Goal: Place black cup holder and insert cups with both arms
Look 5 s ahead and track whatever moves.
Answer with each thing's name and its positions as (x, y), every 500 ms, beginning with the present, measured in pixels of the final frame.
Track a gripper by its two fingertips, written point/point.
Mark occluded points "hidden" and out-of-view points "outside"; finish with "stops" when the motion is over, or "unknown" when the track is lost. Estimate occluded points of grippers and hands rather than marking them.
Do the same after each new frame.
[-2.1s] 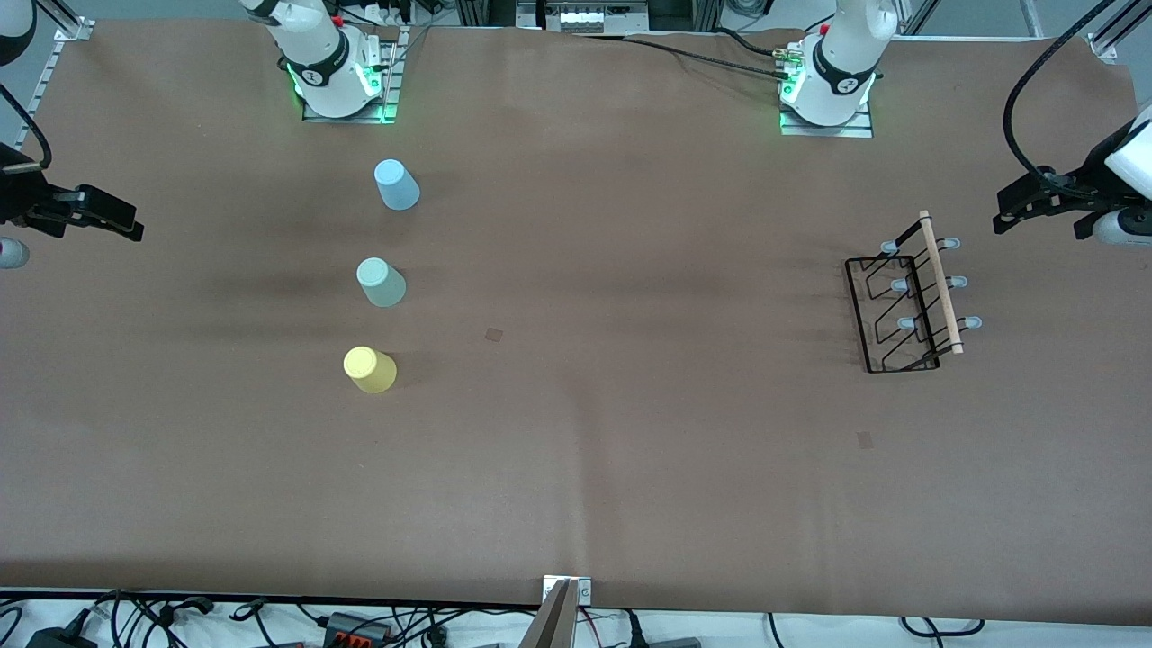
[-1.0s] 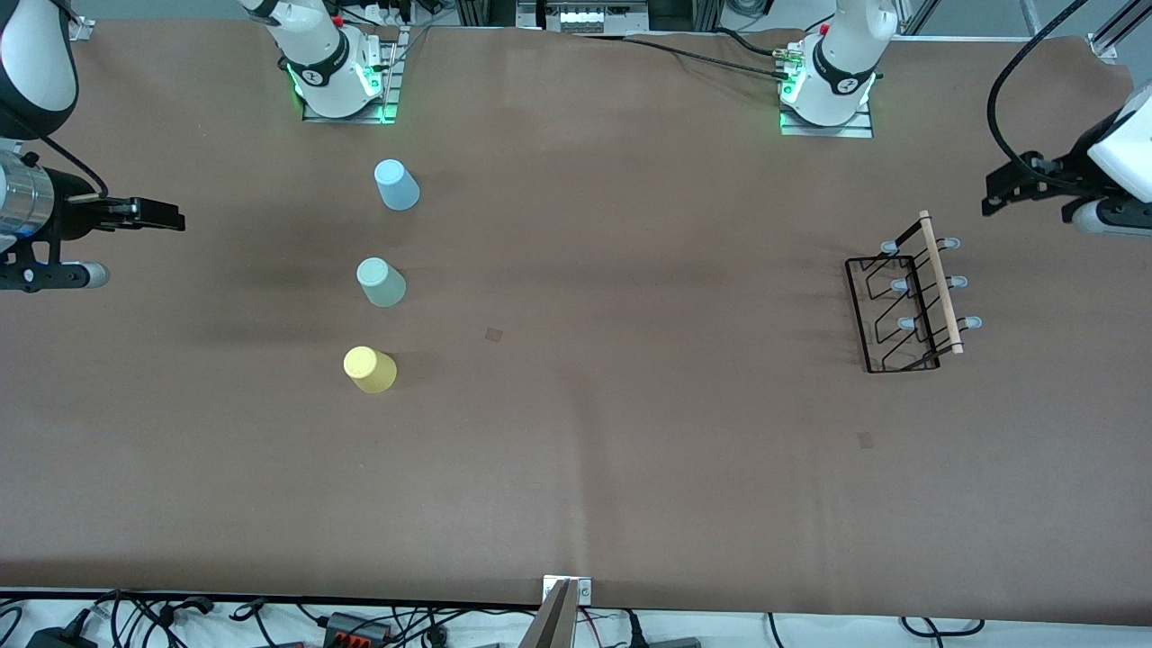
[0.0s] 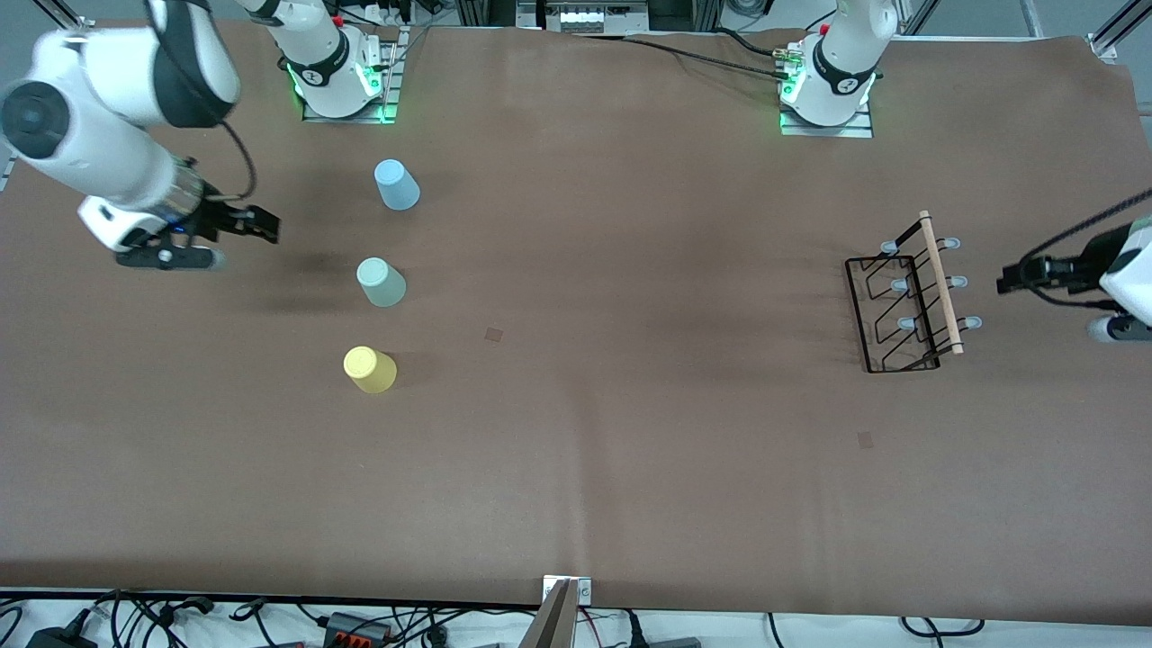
black wire cup holder with wooden handle: (909, 301) (909, 301) (909, 301) (909, 301) (920, 302) (846, 299) (745, 295) (643, 291) (617, 291) stops
robot's left gripper: (1001, 289)/(1066, 289) (938, 304)/(994, 304) (920, 286)/(963, 287) (930, 285)/(941, 285) (938, 289)/(947, 289) (928, 286)/(939, 288) (773, 284)/(783, 287) (640, 264)/(649, 265) (609, 271)/(618, 272) (607, 274)/(616, 275) (606, 280)/(646, 282)
robot's right gripper: (218, 237)/(273, 239) (274, 274)/(326, 276) (305, 289)/(355, 291) (321, 295)/(371, 298) (336, 294)/(383, 296) (353, 283)/(399, 287) (354, 277)/(399, 281) (362, 278)/(394, 281) (351, 273)/(385, 276) (341, 270)/(376, 272) (340, 269)/(376, 272)

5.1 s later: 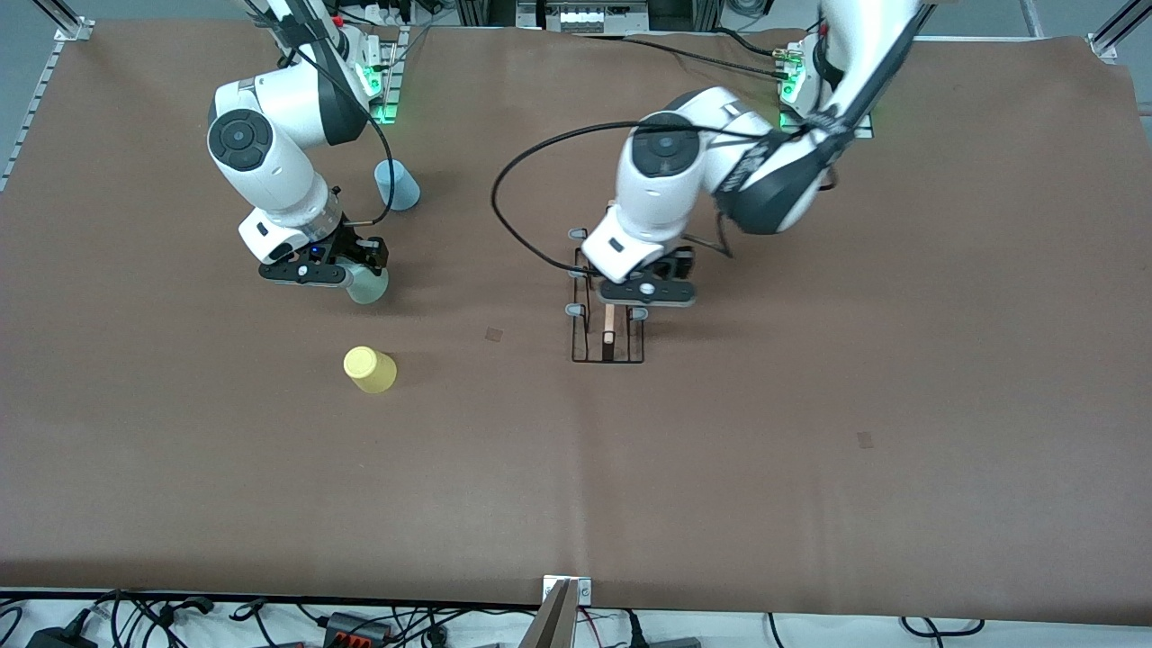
pale green cup: (364, 281) (364, 281) (403, 270) (498, 255) (567, 243) (575, 247) stops
robot's left gripper: (616, 281)/(664, 282) (765, 284)/(832, 286) (942, 290)/(1016, 302) (979, 290)/(1056, 306) (977, 290)/(1054, 306) (974, 288)/(1051, 304) (965, 267)/(1040, 279) (953, 234)/(1027, 244) stops
robot's right gripper: (340, 269)/(375, 272) (340, 270)/(375, 273) (381, 254)/(417, 263) (516, 232)/(550, 246) (551, 226)/(584, 240) (555, 230)/(590, 244) (542, 235)/(589, 253) (390, 301)/(443, 313) (331, 356)/(383, 358) (341, 364)/(390, 366) (344, 366)/(386, 368)

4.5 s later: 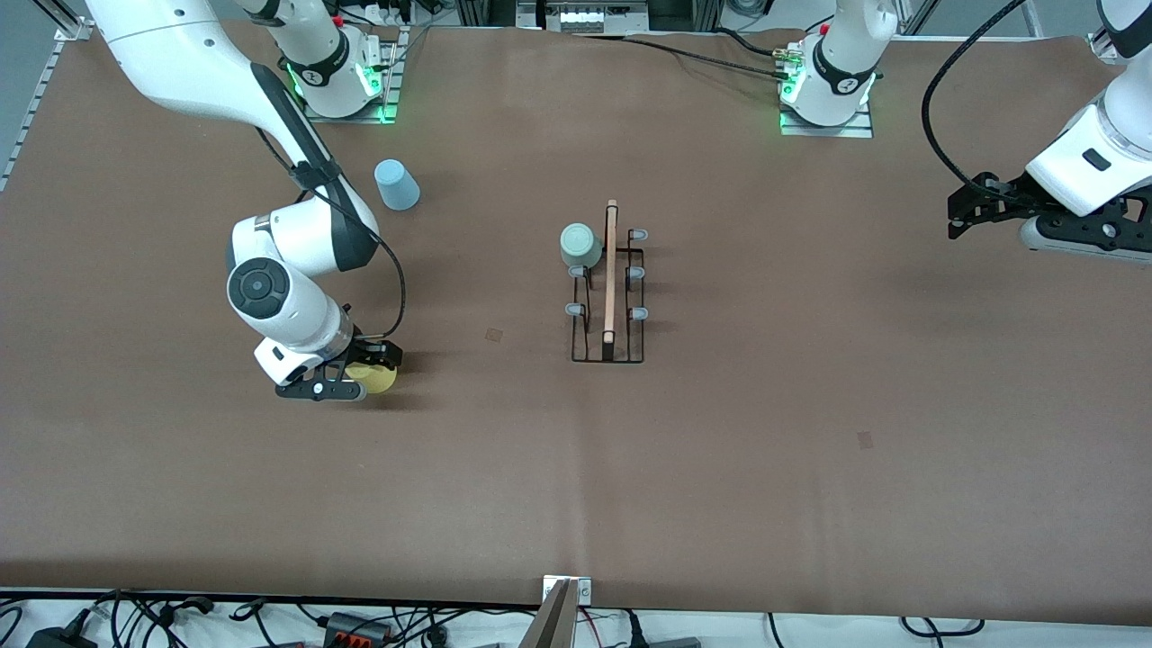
yellow cup: (369, 369) (370, 370) (376, 371) (452, 344) (525, 328) (567, 331) (570, 323) (574, 315) (578, 298) stops
robot's right gripper: (340, 364)/(389, 366) (343, 366)/(388, 367) (346, 370)/(380, 371) (425, 324)/(463, 332) (516, 304)/(552, 316) (546, 318)/(581, 328) (555, 313)/(589, 324) (548, 308)/(583, 320) (553, 290)/(589, 302) stops

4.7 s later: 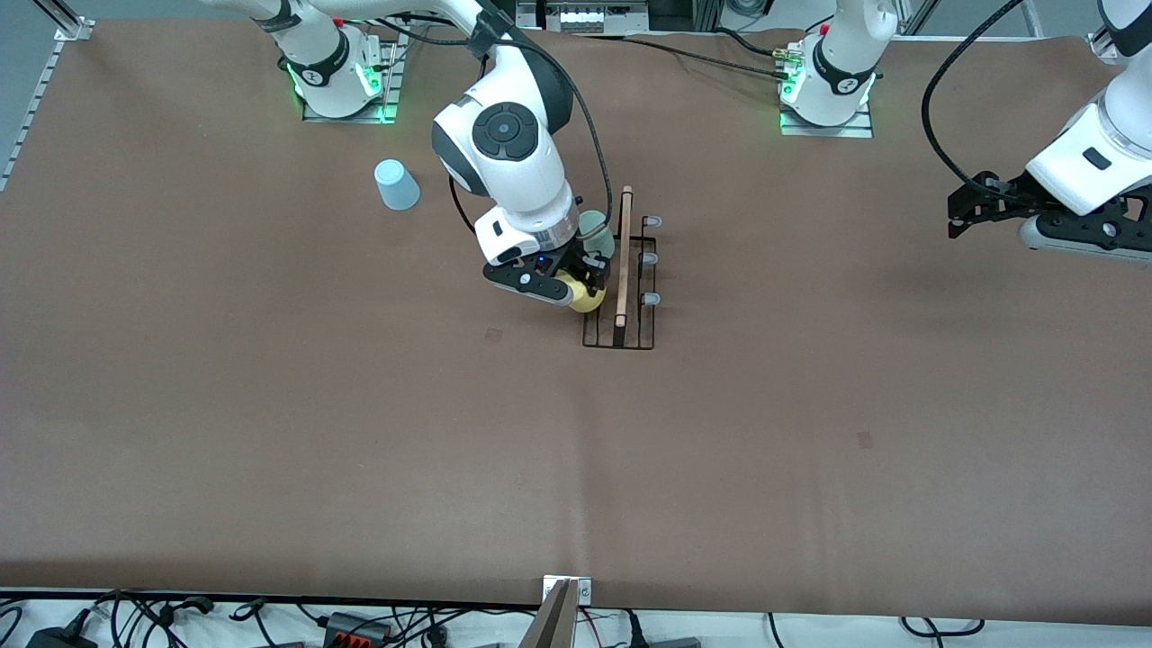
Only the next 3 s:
robot's right gripper: (557, 283)/(592, 293) (532, 290)/(583, 303) (334, 301)/(393, 313) (85, 252)/(149, 267) (61, 218)/(127, 230) (48, 223)/(120, 228) (59, 222)/(127, 229)

